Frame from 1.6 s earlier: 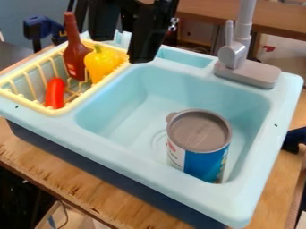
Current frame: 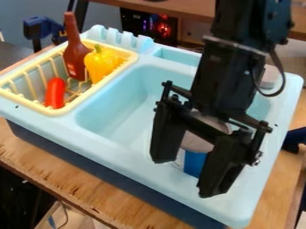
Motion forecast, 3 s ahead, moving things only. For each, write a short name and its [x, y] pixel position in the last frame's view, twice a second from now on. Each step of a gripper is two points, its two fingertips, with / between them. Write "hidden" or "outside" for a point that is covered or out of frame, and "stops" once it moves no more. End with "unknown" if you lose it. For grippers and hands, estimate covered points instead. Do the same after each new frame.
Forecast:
blue soup can with gray lid: [198, 149] [203, 147] [208, 146] [213, 139] [220, 131] [227, 122] [231, 116]
black robot gripper: [164, 160]/[209, 195] [160, 156]/[200, 187] [157, 151]/[191, 180] [160, 142]/[191, 169] [167, 129]/[196, 156] [174, 117]/[202, 143] [178, 109]/[206, 135]

